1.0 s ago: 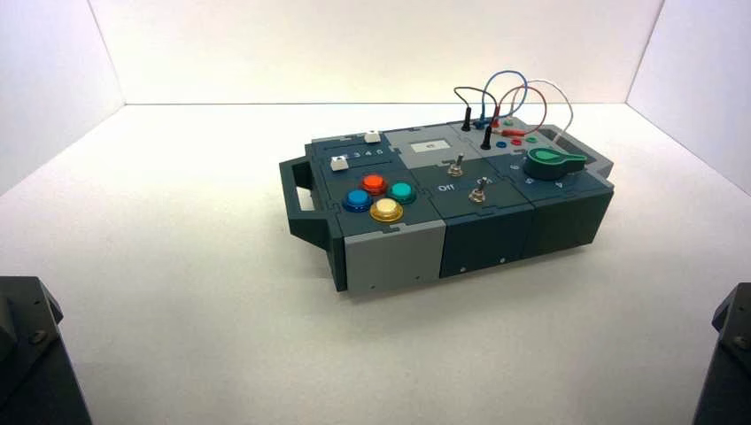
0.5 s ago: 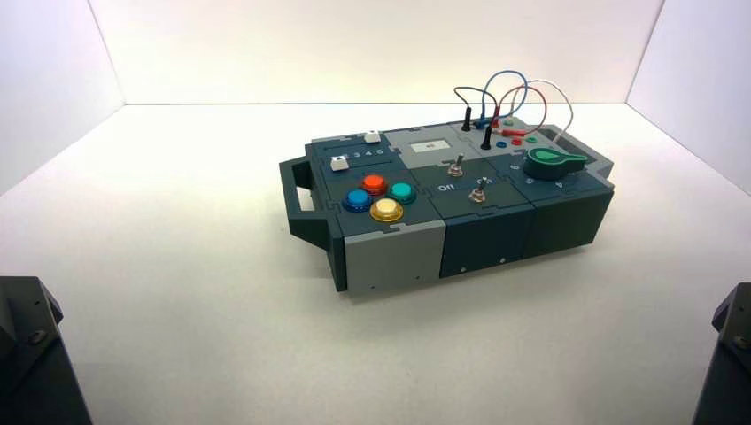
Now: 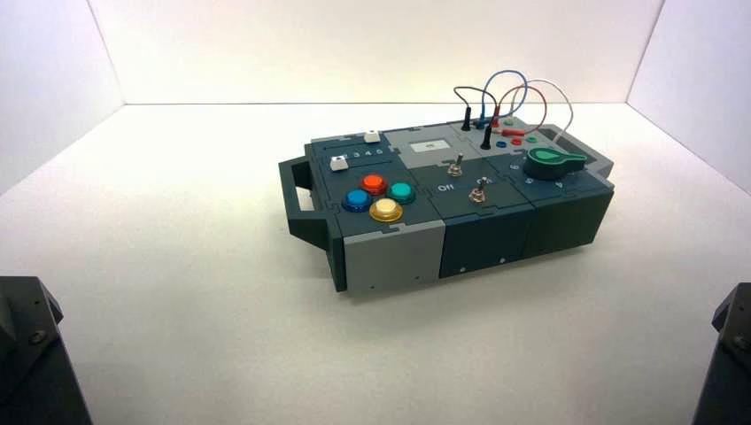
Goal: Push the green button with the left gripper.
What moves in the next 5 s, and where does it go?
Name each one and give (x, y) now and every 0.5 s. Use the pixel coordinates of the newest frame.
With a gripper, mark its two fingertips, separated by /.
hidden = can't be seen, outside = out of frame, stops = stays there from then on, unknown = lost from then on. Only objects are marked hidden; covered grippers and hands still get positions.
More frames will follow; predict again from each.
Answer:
robot's left gripper: outside (201, 10)/(201, 10) (370, 108)/(370, 108) (404, 157)/(404, 157) (403, 183)/(403, 183) (412, 181)/(412, 181) (407, 179)/(407, 179) (402, 189)/(402, 189) (401, 191)/(401, 191) (401, 190)/(401, 190) (417, 112)/(417, 112)

